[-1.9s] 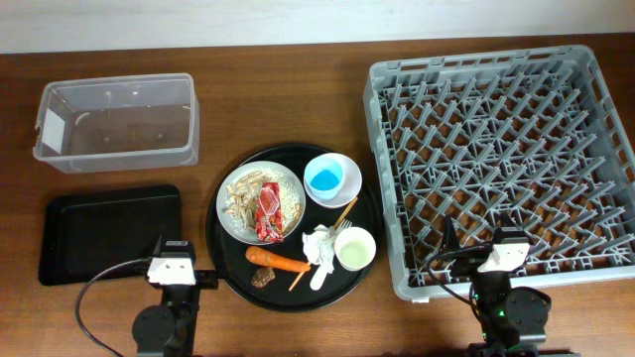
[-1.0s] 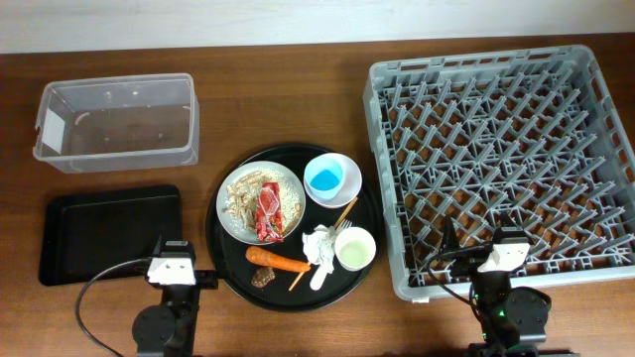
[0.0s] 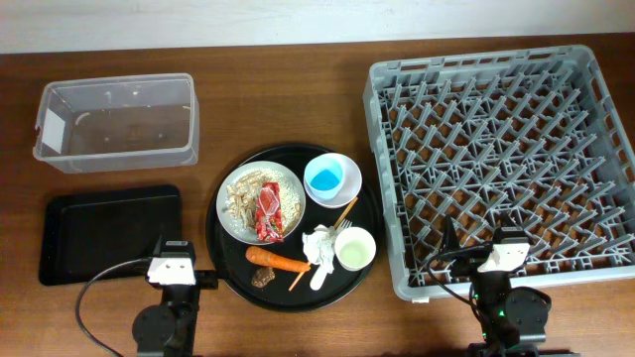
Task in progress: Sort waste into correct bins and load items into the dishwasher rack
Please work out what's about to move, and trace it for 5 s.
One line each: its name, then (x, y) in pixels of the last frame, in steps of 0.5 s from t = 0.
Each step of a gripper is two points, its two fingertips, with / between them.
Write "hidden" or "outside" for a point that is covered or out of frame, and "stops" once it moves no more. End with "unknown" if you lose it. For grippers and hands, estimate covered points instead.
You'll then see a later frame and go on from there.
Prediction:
red snack wrapper: (269, 212) (269, 212) (269, 212) (269, 212) (269, 212) (269, 215) (259, 203) (202, 140) (173, 121) hidden hidden
robot's left gripper: (164, 227)/(218, 227) (158, 229)/(215, 230) (179, 205)/(232, 208) (208, 209)/(253, 203) (245, 230)/(275, 223) (255, 224)/(270, 221) (264, 219)/(264, 219) (238, 173)/(238, 173) (139, 125)/(149, 120) (139, 142)/(168, 127) (222, 205)/(257, 197)
robot's right gripper: (448, 217)/(500, 214) (453, 214)/(507, 212) (458, 203)/(513, 202) (467, 202)/(524, 203) stops

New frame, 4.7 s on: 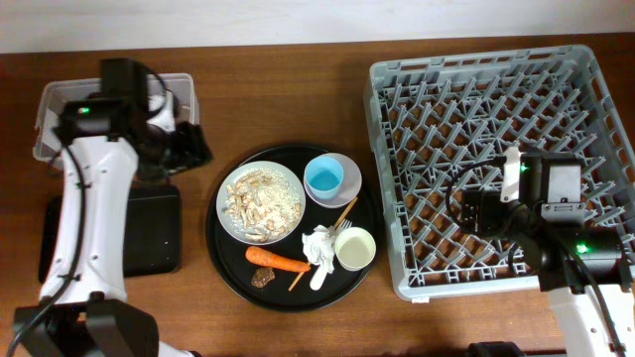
robot's left gripper: (176, 168)/(209, 156) (235, 210)/(270, 203) (271, 165)/(305, 162) (291, 218)/(324, 218) (299, 230)/(328, 232) (323, 240)/(323, 240) (254, 173)/(254, 173) (134, 117)/(153, 107) (130, 126)/(161, 110) (139, 144)/(170, 128) (197, 163)/(224, 152)

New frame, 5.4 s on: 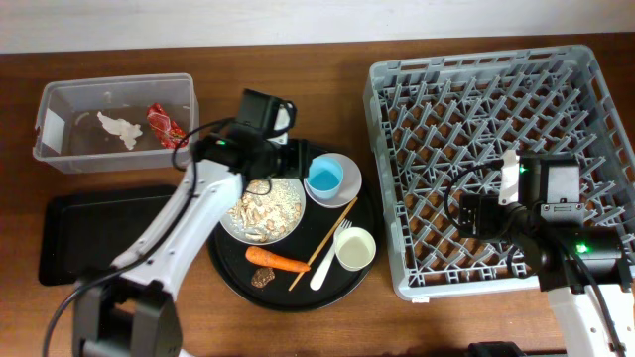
blue cup: (323, 177) (319, 164) (314, 152) (319, 136) (342, 150) (359, 154) (362, 155) (368, 148) (399, 142) (464, 157) (563, 192)
robot's left gripper: (281, 160)/(309, 159) (299, 173)/(308, 173) (300, 164)/(300, 164) (298, 134)/(298, 134) (321, 145)/(321, 145) (339, 150)/(339, 150) (343, 152)/(343, 152) (336, 151)/(344, 149) (254, 174)/(273, 172) (195, 171)/(215, 165) (187, 174)/(207, 168)
robot's right gripper: (463, 207)/(520, 207) (463, 207)/(520, 207) (462, 200)/(518, 201) (400, 169)/(415, 150) (372, 189)/(368, 156) (370, 182)/(368, 154) (371, 180)/(367, 152) (369, 174)/(367, 154) (408, 138)/(414, 134) (458, 156)/(476, 162) (560, 185)/(591, 198)

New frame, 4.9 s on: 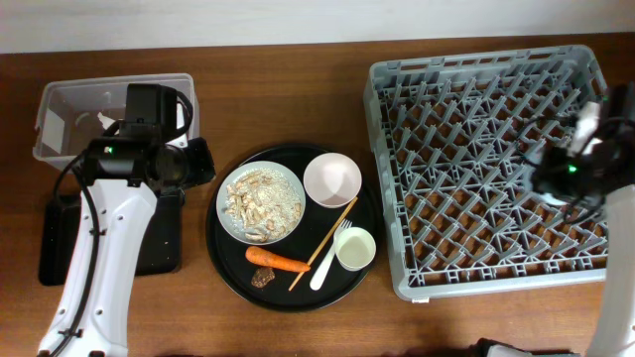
blue cup: (556, 188) (593, 207) (580, 217) (587, 217) (587, 217) (587, 217) hidden hidden hidden (587, 217) (587, 217)
cream white cup: (354, 248) (354, 248) (354, 248) (354, 248) (354, 248) (349, 225) (335, 168) (321, 111) (325, 114) (329, 118) (385, 125)
robot's left gripper: (187, 174)/(207, 168) (187, 175)/(207, 169) (187, 177)/(207, 171) (191, 179)/(216, 171) (273, 202)/(299, 202) (330, 242)/(341, 244) (300, 186)/(300, 186) (299, 111)/(299, 111) (306, 117)/(306, 117) (310, 120)/(310, 120) (310, 120)/(312, 119)
robot's right gripper: (541, 180)/(571, 190) (592, 198)/(617, 215) (565, 200)/(611, 230) (558, 150)/(602, 181) (471, 153)/(519, 166) (471, 153)/(519, 167) (472, 153)/(519, 166) (392, 143)/(407, 129) (356, 142)/(349, 113) (348, 139)/(342, 116) (347, 134)/(341, 115)

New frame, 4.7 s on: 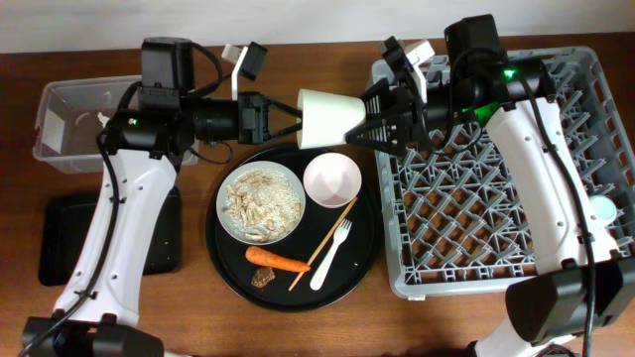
cream white cup: (330, 119) (421, 128) (513, 137) (584, 147) (576, 159) (571, 167) stops
robot's left gripper: (310, 119)/(310, 119) (304, 124)/(313, 121) (224, 164)/(246, 160) (215, 164)/(238, 160) (215, 164)/(238, 160) (215, 165)/(238, 161) (213, 170)/(238, 166) (195, 180)/(221, 174) stops
robot's right gripper: (348, 137)/(342, 116) (345, 135)/(344, 118) (457, 137)/(479, 139) (595, 148)/(620, 164) (584, 153)/(606, 168) (564, 149)/(608, 179) (517, 127)/(561, 150) (350, 151)/(381, 136) (345, 172)/(361, 163) (351, 171)/(358, 167) (354, 174)/(358, 172)

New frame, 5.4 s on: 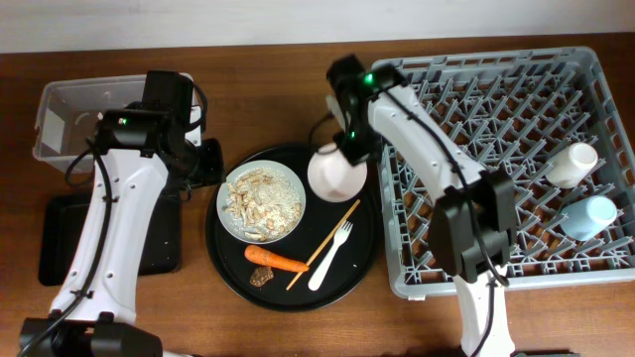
pale pink bowl: (336, 173) (484, 75) (609, 71) (577, 84) (546, 97) (546, 94) hidden hidden hidden hidden hidden
robot's left gripper: (195, 181)/(221, 175) (195, 181)/(221, 175) (195, 181)/(221, 175) (196, 181)/(222, 175) (196, 181)/(222, 175) (196, 181)/(222, 175) (197, 178)/(224, 172) (280, 182)/(305, 178) (298, 190)/(320, 183) (300, 185)/(322, 178) (302, 191)/(324, 185)
robot's right gripper: (362, 151)/(362, 151) (539, 71)/(539, 71) (615, 81)/(616, 81) (584, 97)/(584, 97) (553, 111)/(553, 111) (510, 116)/(557, 121) (447, 136)/(500, 141) (444, 153)/(497, 158) stops

